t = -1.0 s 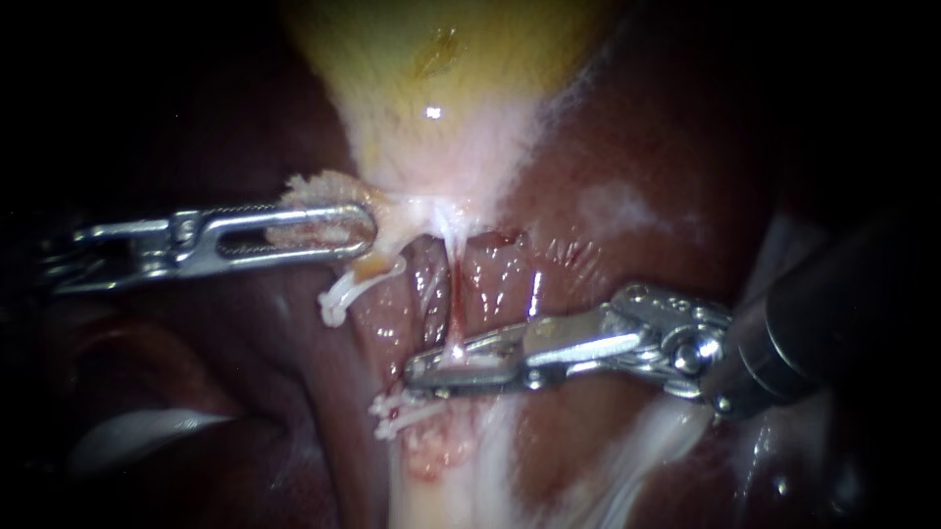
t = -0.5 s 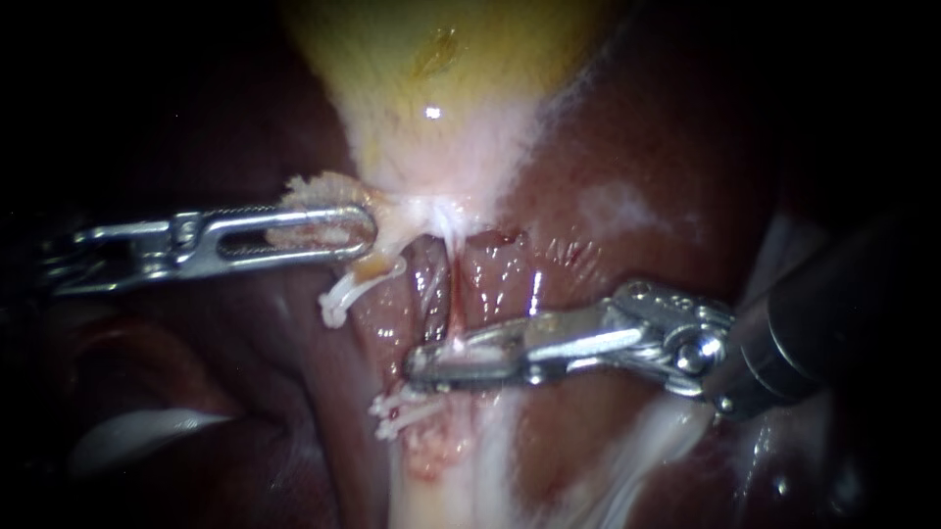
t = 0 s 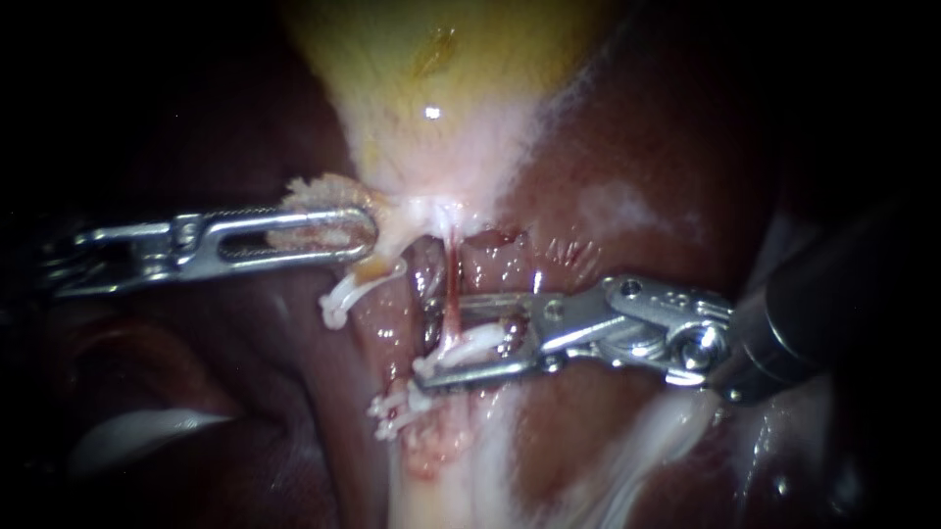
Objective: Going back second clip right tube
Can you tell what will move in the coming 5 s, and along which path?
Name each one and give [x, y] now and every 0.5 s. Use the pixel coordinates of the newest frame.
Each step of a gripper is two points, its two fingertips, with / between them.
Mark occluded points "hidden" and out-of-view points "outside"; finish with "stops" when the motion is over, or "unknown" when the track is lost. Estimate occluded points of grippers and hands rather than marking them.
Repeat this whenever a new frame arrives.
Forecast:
white surgical clip: [462, 347] [474, 364] [489, 371] [501, 376] [508, 343] [512, 330] [469, 342] stops
thin red tube: [453, 292] [461, 302] [471, 305] [481, 305] [487, 284] [491, 276] [462, 288] [459, 294] stops
right gripper: [425, 307]/[418, 384] [443, 322]/[438, 406] [463, 328]/[459, 415] [489, 328]/[486, 416] [501, 292]/[499, 378] [509, 277]/[508, 362] [443, 301]/[439, 380] [414, 320]/[406, 399] [454, 300]/[444, 379] [508, 281]/[514, 366] [554, 260]/[564, 354]

